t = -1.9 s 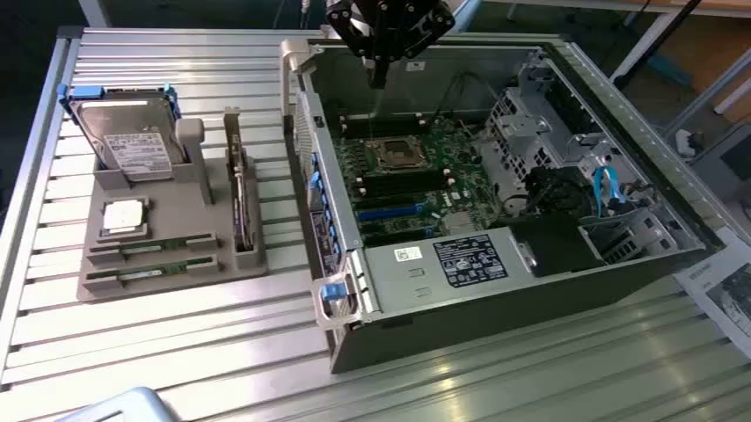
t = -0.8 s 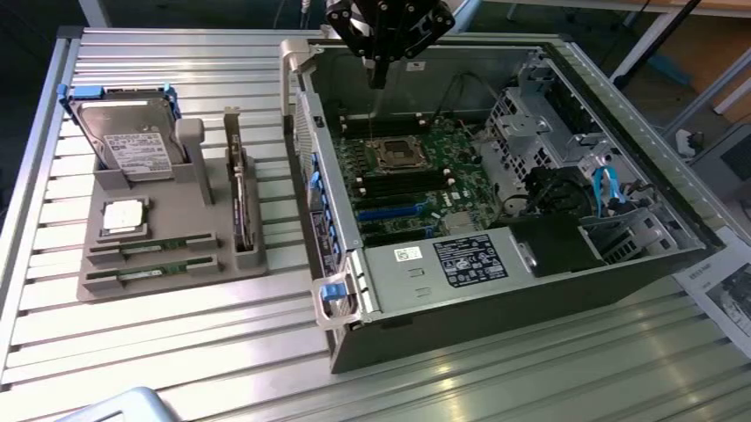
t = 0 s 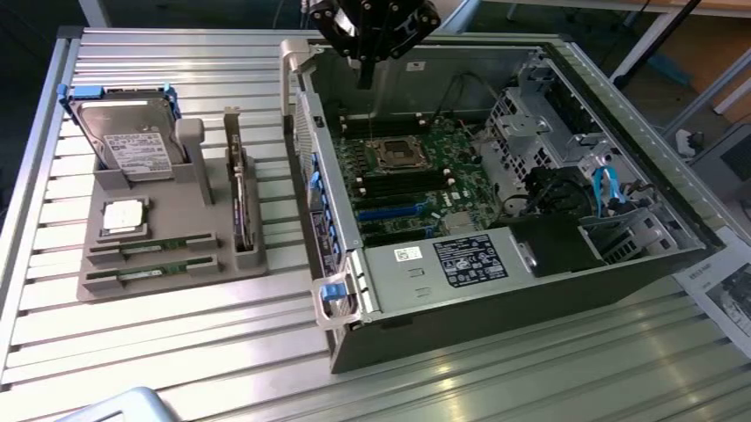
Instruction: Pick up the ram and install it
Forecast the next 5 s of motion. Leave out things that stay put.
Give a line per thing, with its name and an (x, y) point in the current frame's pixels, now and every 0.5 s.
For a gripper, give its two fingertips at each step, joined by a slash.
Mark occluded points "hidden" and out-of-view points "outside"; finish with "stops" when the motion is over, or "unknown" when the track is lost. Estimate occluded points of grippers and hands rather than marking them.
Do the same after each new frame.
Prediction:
black two-finger gripper: (361, 89)/(368, 89) (348, 89)/(354, 89) (338, 89)/(343, 89) (328, 89)/(334, 89) (319, 90)/(326, 90) (305, 91)/(312, 91) (289, 91)/(297, 91) (274, 92)/(282, 92) (258, 93)/(266, 93) (239, 94)/(247, 93) (221, 94)/(229, 94)

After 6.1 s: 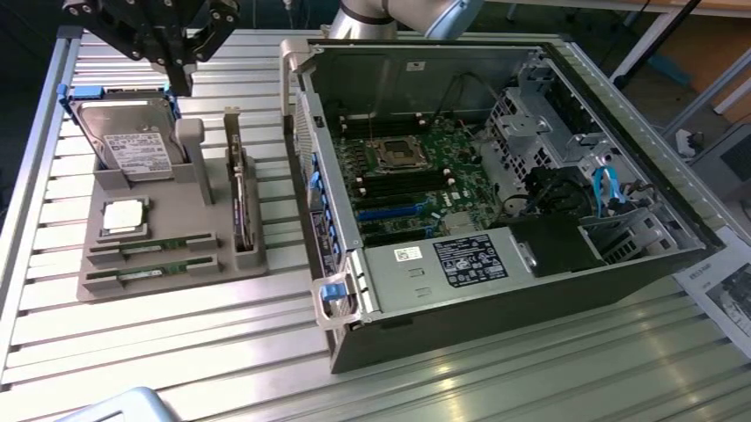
black two-finger gripper: (180, 96)/(188, 95) (177, 97)/(185, 96) (175, 98)/(183, 97) (173, 98)/(181, 98) (169, 104)/(178, 103) (163, 110)/(173, 109) (148, 114)/(158, 113) (139, 116)/(148, 115) stops

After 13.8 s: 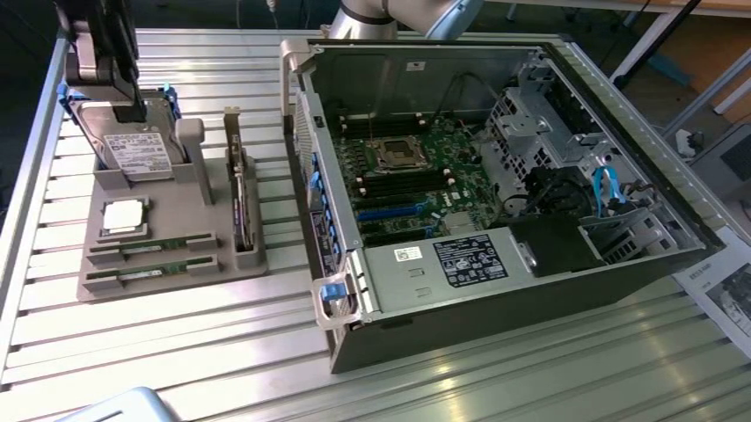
black two-finger gripper: (130, 122)/(133, 116) (130, 126)/(132, 120) (129, 130)/(131, 124) (128, 133)/(131, 127) (128, 136)/(131, 130) (130, 142)/(132, 136) (130, 150)/(133, 144) (133, 158)/(135, 153) (134, 165)/(137, 159) (135, 171)/(137, 165) (136, 177)/(139, 171)

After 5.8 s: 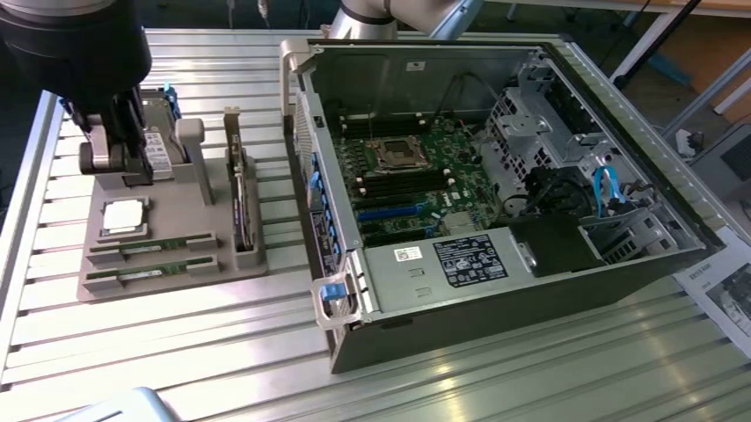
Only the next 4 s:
black two-finger gripper: (138, 185)/(141, 179) (140, 191)/(142, 185) (142, 197)/(144, 191) (143, 202)/(146, 196) (145, 207)/(148, 201) (147, 212)/(150, 206) (149, 216)/(151, 210) (150, 219)/(152, 213) (151, 222)/(153, 216)

